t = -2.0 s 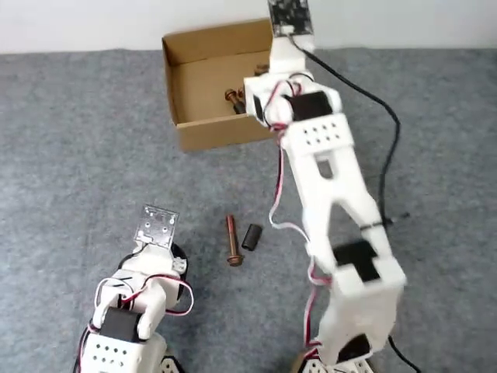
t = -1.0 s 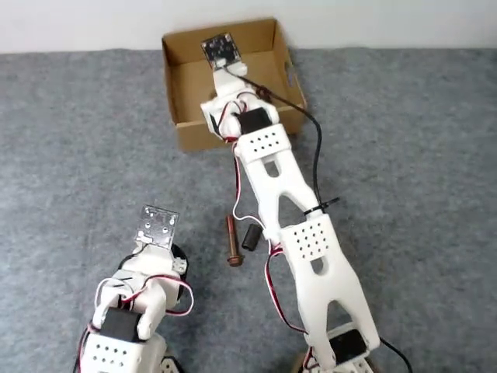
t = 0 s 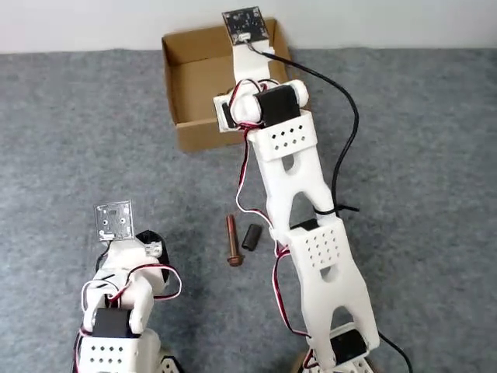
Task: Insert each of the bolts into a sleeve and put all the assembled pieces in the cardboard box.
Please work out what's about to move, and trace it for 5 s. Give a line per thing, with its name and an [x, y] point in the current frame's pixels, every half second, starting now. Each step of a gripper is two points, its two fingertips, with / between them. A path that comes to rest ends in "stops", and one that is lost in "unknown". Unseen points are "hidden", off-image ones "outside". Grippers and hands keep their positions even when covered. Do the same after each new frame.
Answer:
black sleeve: [252, 237] [252, 237] [252, 237] [252, 237] [252, 237] hidden hidden [342, 242] [347, 247] stops
left gripper: [141, 234]/[148, 232] [141, 234]/[148, 232] [141, 234]/[148, 232] [141, 234]/[148, 232] [142, 233]/[148, 231] [143, 231]/[149, 229] [144, 230]/[151, 227] [154, 221]/[161, 219] [178, 219]/[198, 221] [206, 235]/[233, 234] [211, 251]/[238, 250]
right gripper: [234, 124]/[252, 120] [239, 189]/[258, 185] [237, 229]/[257, 226] [241, 239]/[260, 238] [254, 242]/[270, 245] [281, 246]/[296, 249] [308, 250]/[322, 253] [330, 247]/[344, 252] [337, 248]/[352, 254] stops

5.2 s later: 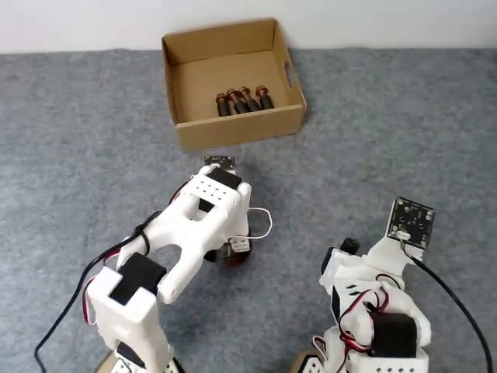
copper bolt: [233, 241] [217, 230] [181, 201] [160, 206] [160, 213] [162, 214] stops
left gripper: [211, 256]/[238, 257] [211, 240]/[223, 238] [179, 214]/[191, 209] [164, 215]/[171, 205] [163, 222]/[176, 198] [160, 214]/[176, 203] [156, 201]/[173, 212] [145, 192]/[147, 211] [153, 197]/[152, 218] [163, 201]/[162, 222] [173, 208]/[172, 221]

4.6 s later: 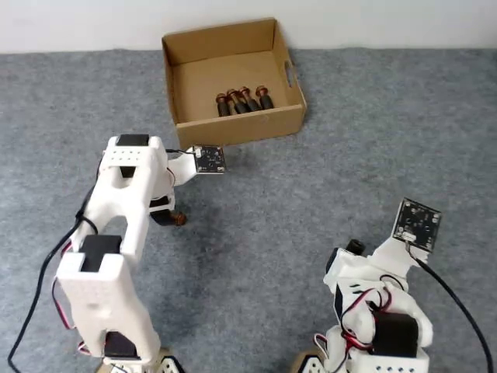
black sleeve: [353, 249] [353, 249] [353, 249] [353, 249] [340, 249] [305, 246] [271, 241] [259, 239] [256, 239] stops
copper bolt: [162, 214] [162, 218] [164, 224] [165, 232] hidden [172, 180] [207, 193] [232, 204] [234, 208] [236, 211] [241, 221]
left gripper: [165, 202]/[164, 223] [175, 210]/[174, 221] [174, 217]/[174, 229] [170, 224]/[175, 235] [164, 218]/[175, 225] [162, 191]/[178, 192] [192, 187]/[212, 188] [215, 195]/[235, 197] [216, 196]/[237, 199] [218, 197]/[238, 200] [223, 207]/[244, 212]
right gripper: [342, 250]/[359, 257] [342, 250]/[359, 257] [342, 250]/[359, 257] [342, 250]/[359, 257] [329, 251]/[347, 256] [294, 250]/[313, 250] [261, 246]/[279, 239] [249, 244]/[265, 231] [245, 244]/[260, 227] [241, 243]/[255, 222] [242, 242]/[255, 221]

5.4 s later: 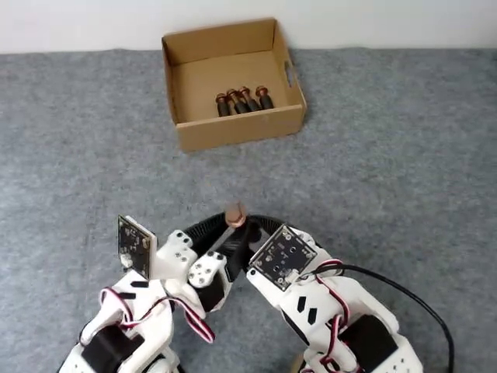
black sleeve: [252, 238] [262, 232] [276, 223] [327, 199] hidden hidden hidden hidden hidden [282, 107] [282, 107]
copper bolt: [245, 228] [258, 228] [276, 220] [327, 195] [307, 119] [284, 63] [273, 86] [274, 95] [277, 100] [280, 104] [281, 105]
left gripper: [227, 216]/[248, 222] [211, 213]/[239, 221] [191, 203]/[229, 215] [141, 216]/[147, 214] [142, 222]/[149, 220] [143, 227]/[150, 225] stops
right gripper: [242, 241]/[256, 219] [251, 233]/[267, 214] [263, 220]/[282, 204] [315, 194]/[339, 192] [298, 121]/[317, 119] [279, 67]/[291, 65] [268, 91]/[280, 88] [277, 97]/[290, 95] [289, 97]/[304, 95] [301, 97]/[319, 96] [341, 147]/[358, 148]

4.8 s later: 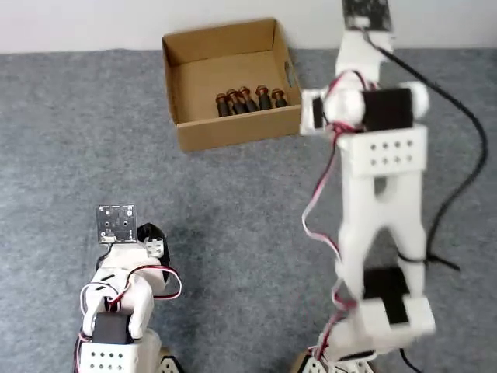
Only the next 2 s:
right gripper: [326, 117]/[344, 117] [363, 192]/[380, 196] [346, 240]/[360, 244] [335, 252]/[346, 253] [340, 269]/[348, 271]

